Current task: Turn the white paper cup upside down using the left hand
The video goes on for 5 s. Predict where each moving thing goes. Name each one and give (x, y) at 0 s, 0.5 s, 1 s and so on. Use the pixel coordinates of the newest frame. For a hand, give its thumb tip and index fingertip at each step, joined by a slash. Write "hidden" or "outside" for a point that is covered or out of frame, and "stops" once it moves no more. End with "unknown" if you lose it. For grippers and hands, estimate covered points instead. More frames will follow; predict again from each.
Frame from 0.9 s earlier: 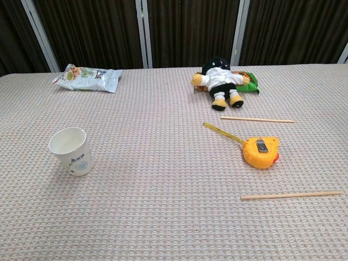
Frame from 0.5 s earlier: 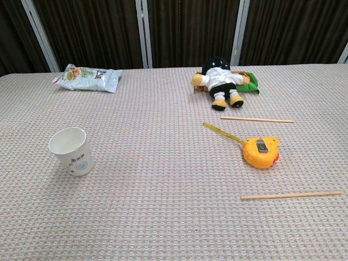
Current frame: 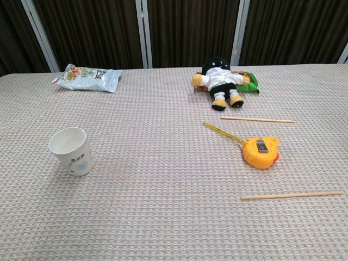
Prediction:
white paper cup: (73, 152) (73, 152) (73, 152) (75, 151) (95, 140) (99, 143) (85, 152) (80, 153) (82, 152) (97, 146) (107, 151)
left robot hand: outside outside outside (63, 156)/(75, 128) (84, 144)/(93, 120) (87, 152)/(95, 124) (74, 163)/(86, 123) (75, 167)/(89, 130) (90, 165)/(99, 140) (109, 155)/(114, 130) (117, 158)/(120, 131)

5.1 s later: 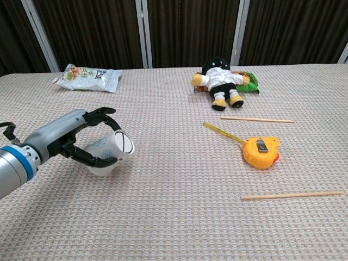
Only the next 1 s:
white paper cup: (108, 152) (95, 154) (92, 156)
left robot hand: (117, 159)/(121, 132) (94, 167)/(102, 126) (38, 161)/(46, 102)

